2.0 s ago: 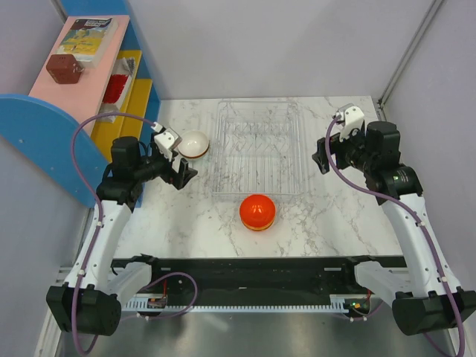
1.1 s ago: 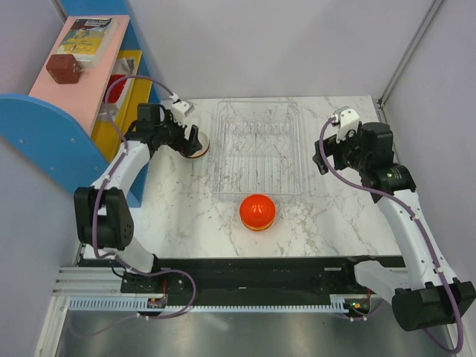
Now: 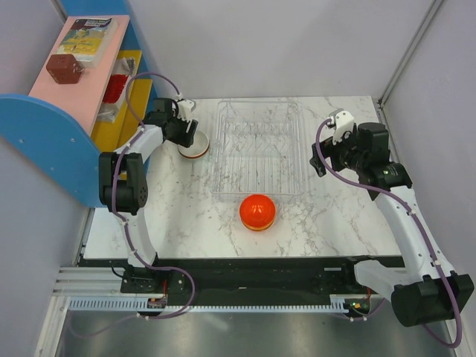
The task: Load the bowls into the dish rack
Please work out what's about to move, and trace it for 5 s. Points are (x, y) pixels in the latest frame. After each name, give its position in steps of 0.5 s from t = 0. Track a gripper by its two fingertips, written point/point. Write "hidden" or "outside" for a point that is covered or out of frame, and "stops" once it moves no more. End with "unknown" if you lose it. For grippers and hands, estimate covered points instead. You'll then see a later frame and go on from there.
orange bowl with white interior: (193, 144) (193, 144) (193, 144) (193, 140) (191, 133) (206, 132) (230, 142) (248, 148) (254, 147) stops
robot's left gripper: (178, 136)/(193, 142) (180, 137)/(190, 142) (182, 139)/(185, 140) (183, 135)/(183, 135) (180, 128)/(180, 128) (193, 117)/(193, 117) (225, 127)/(225, 127) (245, 132)/(245, 132) (250, 132)/(250, 132) stops
robot's right gripper: (311, 161)/(334, 148) (311, 161)/(334, 148) (310, 161)/(333, 148) (310, 161)/(333, 148) (304, 164)/(325, 152) (280, 142)/(293, 136) (272, 134)/(275, 138) (268, 136)/(272, 139) (261, 144)/(264, 147) stops

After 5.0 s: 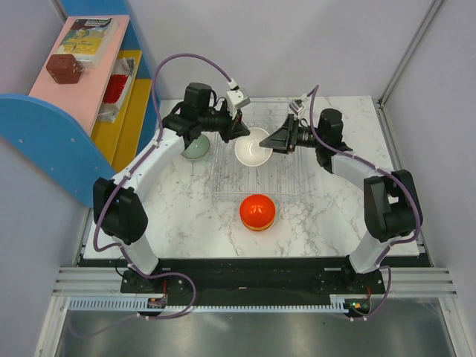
orange bowl with white interior: (253, 147) (254, 147) (254, 146) (254, 145) (254, 145) (259, 148) (271, 133) (285, 124) (277, 127) (277, 128) (275, 132)
robot's left gripper: (250, 132)/(250, 132) (250, 131)/(250, 131) (250, 131)/(250, 131) (250, 130)/(250, 130) (250, 130)/(251, 131) (244, 121)/(256, 139) (194, 125)/(211, 136) (185, 155)/(201, 165) (181, 157)/(197, 167) stops
robot's right gripper: (260, 145)/(262, 148) (259, 146)/(260, 152) (262, 146)/(262, 151) (263, 147)/(263, 151) (264, 146)/(264, 150) (265, 149)/(268, 155) (271, 133)/(282, 136) (276, 122)/(295, 120) (272, 126)/(290, 121) (270, 131)/(287, 124) (267, 135)/(283, 128)

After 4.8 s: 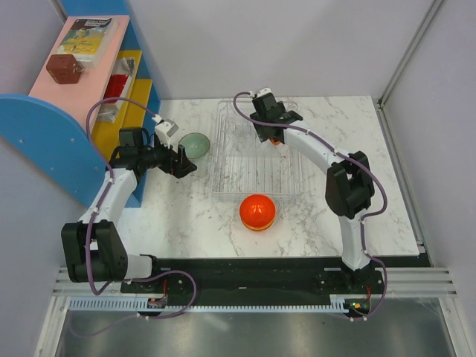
orange bowl with white interior: (276, 131) (274, 133) (273, 135) (272, 135) (272, 135) (271, 135) (273, 135) (273, 135) (270, 137) stops
robot's left gripper: (180, 157)/(196, 166) (180, 157)/(196, 166) (180, 156)/(196, 166) (180, 156)/(196, 166) (180, 157)/(196, 166) (179, 156)/(195, 165) (178, 154)/(195, 164) (178, 153)/(194, 161) (175, 147)/(192, 151) (173, 143)/(191, 144) (172, 141)/(190, 142)
robot's right gripper: (268, 134)/(285, 126) (266, 137)/(282, 129) (263, 139)/(279, 132) (263, 139)/(279, 132) (262, 140)/(282, 131) (262, 141)/(277, 134) (263, 140)/(280, 134) (264, 140)/(280, 133) (262, 140)/(278, 133) (258, 149)/(278, 139) (258, 149)/(278, 138)

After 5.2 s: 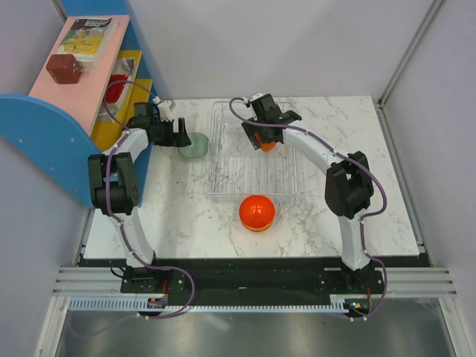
pale green bowl: (194, 146) (194, 146) (194, 146) (189, 147) (193, 136) (221, 145) (231, 144) (233, 144) (234, 145) (234, 146) (235, 155)
robot's left gripper: (172, 142)/(190, 143) (173, 141)/(189, 142) (185, 145)/(186, 145) (183, 146)/(183, 146) (181, 129)/(181, 129) (220, 137)/(220, 137) (228, 135)/(228, 135) (230, 135)/(231, 135) (231, 135)/(231, 135) (231, 135)/(231, 135) (227, 131)/(237, 143)
robot's right gripper: (258, 143)/(279, 131) (260, 136)/(281, 123) (258, 132)/(280, 120) (251, 133)/(273, 123) (248, 134)/(264, 134) (241, 139)/(250, 143) (242, 139)/(248, 145) (242, 140)/(245, 146) (240, 144)/(243, 150) (240, 144)/(243, 150) (240, 152)/(244, 157)

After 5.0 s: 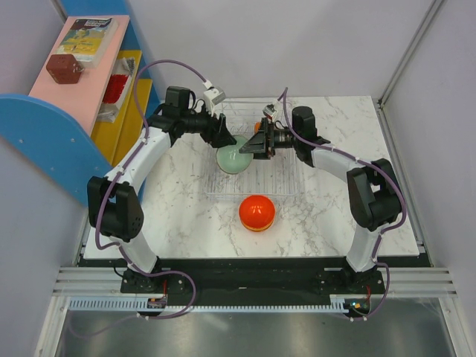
pale green bowl: (234, 155) (239, 154) (250, 133) (258, 115) (247, 118) (243, 122) hidden hidden hidden hidden (240, 133)
clear wire dish rack: (252, 150) (252, 150) (252, 150) (252, 150) (259, 149) (262, 148) stops
robot's left gripper: (228, 132)/(237, 142) (217, 131)/(232, 141) (189, 138)/(206, 142) (201, 159)/(213, 165) (215, 168)/(224, 176) (219, 170)/(228, 179) (207, 162)/(216, 169) stops
robot's right gripper: (240, 151)/(244, 156) (243, 150)/(251, 154) (250, 129)/(264, 130) (252, 112)/(270, 110) (238, 119)/(257, 114) (238, 123)/(256, 117) (235, 129)/(253, 122) (232, 131)/(249, 124) stops

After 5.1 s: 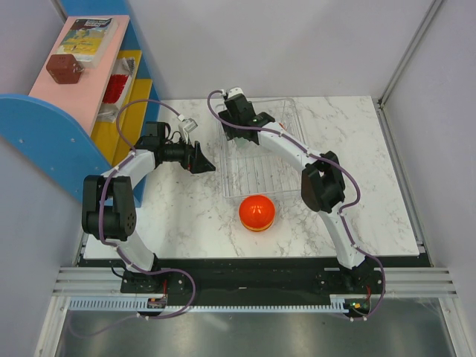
pale green bowl: (240, 133) (240, 132) (238, 132) (233, 133) (231, 134) stops
robot's left gripper: (206, 161)/(215, 168) (206, 161)/(215, 168) (206, 160)/(215, 168) (206, 160)/(215, 168) (206, 160)/(215, 168) (206, 160)/(215, 168) (206, 161)/(215, 168) (205, 160)/(214, 167) (203, 154)/(214, 162) (209, 155)/(221, 161) (213, 153)/(220, 157)
robot's right gripper: (230, 133)/(247, 127) (228, 132)/(245, 126) (225, 131)/(242, 125) (223, 134)/(240, 128) (221, 138)/(238, 131) (220, 139)/(238, 131) (219, 141)/(239, 132) (223, 143)/(244, 134) (228, 130)/(250, 120) (292, 101)/(318, 97) (299, 138)/(312, 134)

